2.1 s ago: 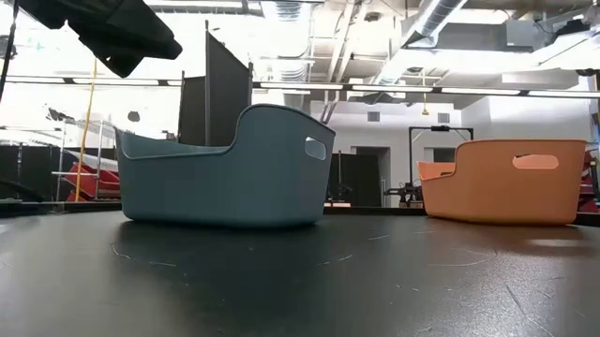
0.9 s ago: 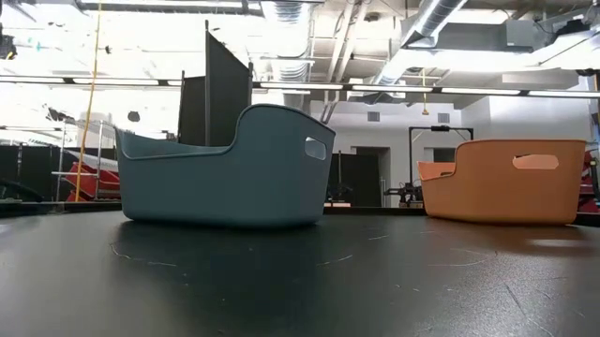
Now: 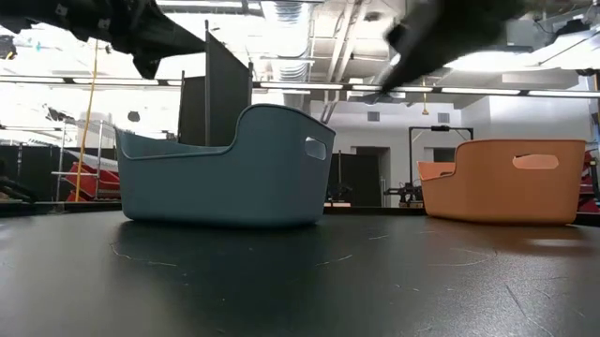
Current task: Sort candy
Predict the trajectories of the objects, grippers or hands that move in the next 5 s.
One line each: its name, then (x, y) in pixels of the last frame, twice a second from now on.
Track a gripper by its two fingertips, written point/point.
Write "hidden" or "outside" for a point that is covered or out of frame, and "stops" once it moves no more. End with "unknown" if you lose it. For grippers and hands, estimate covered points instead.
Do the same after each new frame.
blue-gray plastic bin: (225, 169) (225, 169) (225, 169) (225, 169) (225, 169) (224, 169) (224, 169) (224, 169) (224, 169) (217, 165) (209, 160)
yellow plastic bin: hidden hidden hidden hidden (574, 170) (482, 157) stops
robot's left gripper: (206, 45)/(206, 45) (202, 39)/(202, 39) (201, 41)/(201, 41) (198, 36)/(198, 36) (197, 35)/(197, 35) (197, 38)/(197, 38) (199, 81)/(199, 81) (179, 87)/(179, 87) (111, 188)/(111, 188) (122, 200)/(122, 200) (137, 197)/(137, 197)
robot's right gripper: (386, 81)/(386, 81) outside outside outside (539, 225)/(538, 224) (395, 201)/(395, 201) (396, 111)/(396, 111) (359, 82)/(360, 82) (322, 126)/(322, 126) (299, 149)/(299, 149) (289, 133)/(289, 134)

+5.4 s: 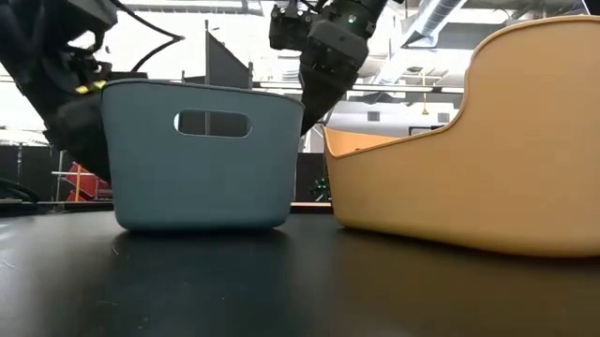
blue-gray plastic bin: (202, 156) (190, 153) (192, 153) (194, 153) (194, 153) (197, 153) (185, 152) (145, 150) (145, 150) (155, 153) (155, 153)
yellow plastic bin: (482, 157) (482, 157) (482, 157) (482, 157) (482, 157) (466, 154) (424, 149) (377, 146) (378, 144) (396, 136) (382, 144)
robot's left gripper: (132, 192)/(132, 192) (129, 163)/(129, 163) (120, 162)/(120, 162) (122, 156)/(122, 156) (123, 156)/(123, 156) (125, 153)/(125, 153) (95, 155)/(95, 155) (50, 187)/(50, 187) (85, 169)/(85, 169) (135, 159)/(135, 159) (124, 169)/(124, 169)
robot's right gripper: (297, 132)/(297, 133) (305, 124)/(305, 124) (347, 61)/(347, 61) (445, 79)/(445, 79) (556, 138)/(556, 138) outside (500, 210)/(500, 210) (463, 202)/(463, 202) (467, 207)/(467, 207) (493, 201)/(493, 201) (495, 151)/(495, 151)

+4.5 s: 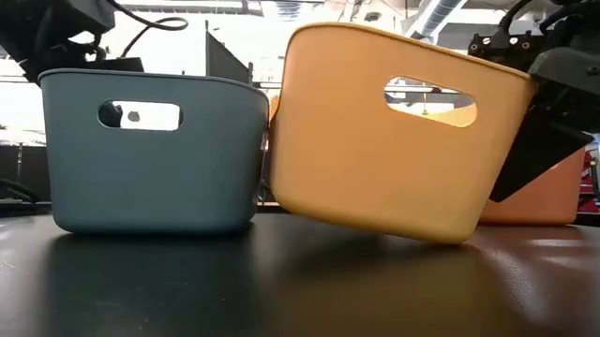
blue-gray plastic bin: (155, 153) (155, 153) (155, 153) (143, 153) (137, 152) stops
yellow plastic bin: (396, 136) (382, 144) (369, 152) (353, 152) (346, 154) stops
orange plastic bin: (505, 183) (505, 183) (505, 183) (505, 183) (505, 183) (505, 183) (505, 183) (505, 183) (509, 180) (513, 177) (530, 159)
robot's left gripper: (135, 159)/(135, 159) (124, 169)/(124, 169) (123, 171)/(123, 171) (114, 170)/(114, 170) (95, 172)/(95, 172) stops
robot's right gripper: (493, 201)/(493, 201) (495, 151)/(495, 151) (530, 174)/(530, 175) (444, 215)/(444, 215) (448, 226)/(448, 226) (528, 120)/(528, 120) (532, 116)/(515, 105) (531, 151)/(514, 141) (521, 161)/(513, 157) (526, 158)/(524, 157) (550, 107)/(549, 108)

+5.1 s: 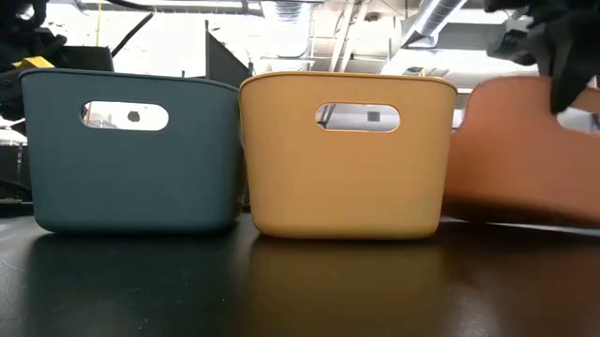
blue-gray plastic bin: (137, 152) (142, 151) (142, 151) (142, 151) (142, 151) (145, 151) (172, 154) (177, 154) stops
yellow plastic bin: (346, 154) (352, 154) (352, 154) (352, 154) (352, 154) (355, 154) (382, 154) (387, 154) stops
orange plastic bin: (534, 154) (542, 165) (541, 164) (541, 164) (541, 164) (543, 164) (562, 164) stops
robot's left gripper: (91, 172)/(91, 172) (94, 171)/(94, 171) (92, 171)/(92, 171) (92, 171)/(92, 171) (86, 174)/(86, 174) (110, 165)/(110, 165) (144, 177)/(144, 177) (139, 169)/(139, 169) (154, 37)/(154, 37) (153, 28)/(153, 28) (136, 50)/(135, 50)
robot's right gripper: (558, 114)/(556, 114) (558, 130)/(550, 131) (570, 110)/(542, 116) (567, 77)/(519, 84) (547, 39)/(531, 44) (565, 93)/(565, 93) (565, 95)/(565, 95) (558, 54)/(557, 54) outside outside (501, 22)/(501, 22)

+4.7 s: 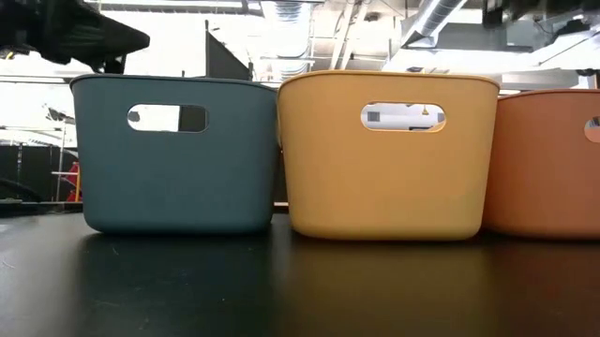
robot's left gripper: (147, 35)/(147, 35) (128, 51)/(128, 51) (118, 55)/(118, 55) (129, 70)/(129, 70) (129, 59)/(129, 59) (123, 66)/(123, 66) (125, 69)/(120, 65) (133, 73)/(129, 71) stops
robot's right gripper: outside (519, 31)/(519, 31) (528, 61)/(528, 61) (533, 81)/(530, 82) (550, 65)/(547, 66) (553, 66)/(549, 68) stops

